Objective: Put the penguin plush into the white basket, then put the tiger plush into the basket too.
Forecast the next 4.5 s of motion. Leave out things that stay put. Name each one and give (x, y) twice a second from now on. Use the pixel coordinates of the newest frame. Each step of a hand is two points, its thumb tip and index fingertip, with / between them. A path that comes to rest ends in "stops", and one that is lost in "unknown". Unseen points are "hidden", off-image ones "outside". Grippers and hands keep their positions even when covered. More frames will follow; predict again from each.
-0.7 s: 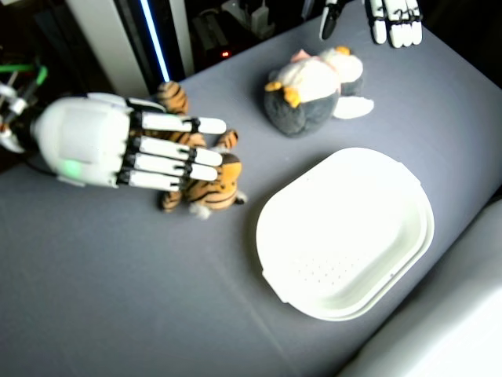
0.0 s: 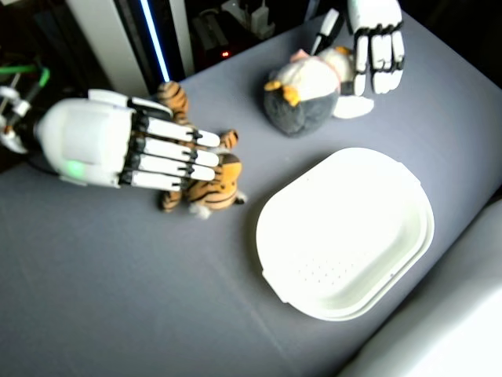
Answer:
grey and white penguin plush: (315, 91) (337, 118) (359, 145) (376, 169) (375, 180) (376, 183) stops
orange striped tiger plush: (198, 160) (198, 160) (198, 160) (198, 160) (198, 160) (194, 164) (189, 169) (250, 214) (303, 251) (312, 254)
left robot hand: (171, 115)/(218, 141) (172, 116)/(219, 143) (173, 118)/(220, 145) (173, 116)/(220, 139) (165, 101)/(216, 102) (171, 114)/(212, 118) (180, 135)/(206, 146) (246, 162)/(275, 160) (291, 178)/(363, 197) (268, 140)/(356, 160)
right robot hand: (313, 56)/(358, 93) (335, 78)/(385, 115) (357, 101)/(412, 136) (372, 110)/(431, 138) (357, 68)/(415, 68) (351, 58)/(403, 53) (347, 57)/(393, 51) (338, 57)/(387, 56) (333, 59)/(381, 60) (334, 58)/(387, 59)

